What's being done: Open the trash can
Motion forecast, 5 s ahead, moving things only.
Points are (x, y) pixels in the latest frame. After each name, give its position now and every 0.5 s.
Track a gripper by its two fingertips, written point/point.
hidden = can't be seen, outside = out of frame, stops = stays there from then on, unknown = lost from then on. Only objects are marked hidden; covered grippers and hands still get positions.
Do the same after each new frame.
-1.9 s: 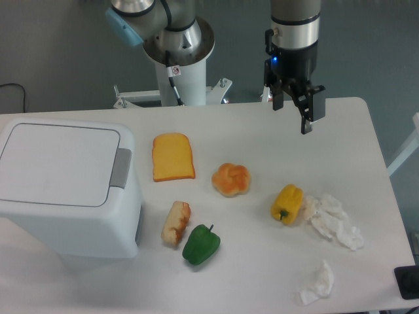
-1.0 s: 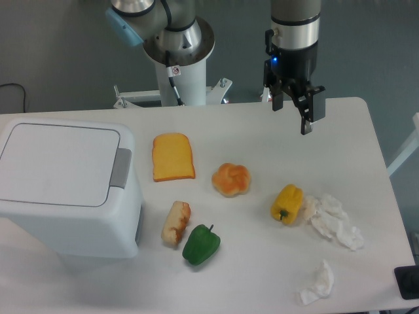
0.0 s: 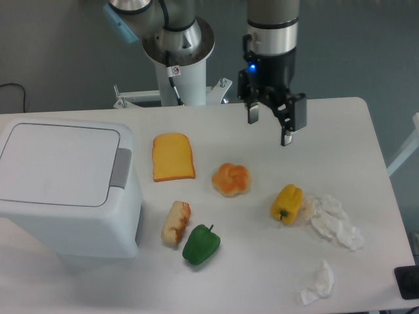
gripper: (286, 143)/(255, 122) (257, 144)/(226, 124) (239, 151)/(201, 132) (225, 161)/(182, 143) (218, 170)/(172, 153) (207, 172)/(159, 157) (206, 172)/(156, 159) (199, 174)/(149, 164) (187, 178)/(138, 167) (185, 181)/(136, 170) (184, 181)/(135, 171)

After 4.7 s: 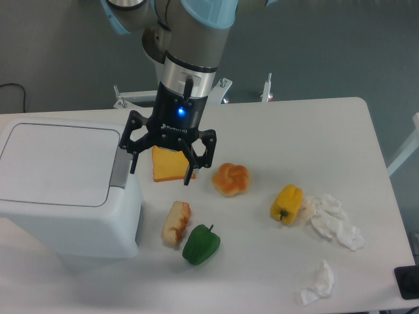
gripper: (184, 181)/(135, 170) (183, 181)/(135, 171) (179, 182)/(131, 171) (180, 182)/(131, 171) (178, 184)/(130, 173) stops

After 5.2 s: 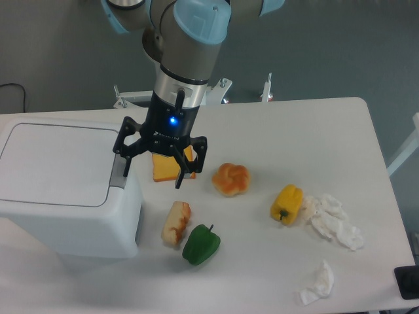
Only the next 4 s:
gripper: (176, 184)/(129, 173) (172, 184)/(125, 171) (172, 185)/(125, 172) (172, 185)/(125, 172) (172, 185)/(126, 173) (173, 185)/(126, 173) (174, 185)/(127, 173) (177, 182)/(127, 170) (192, 177)/(142, 163)

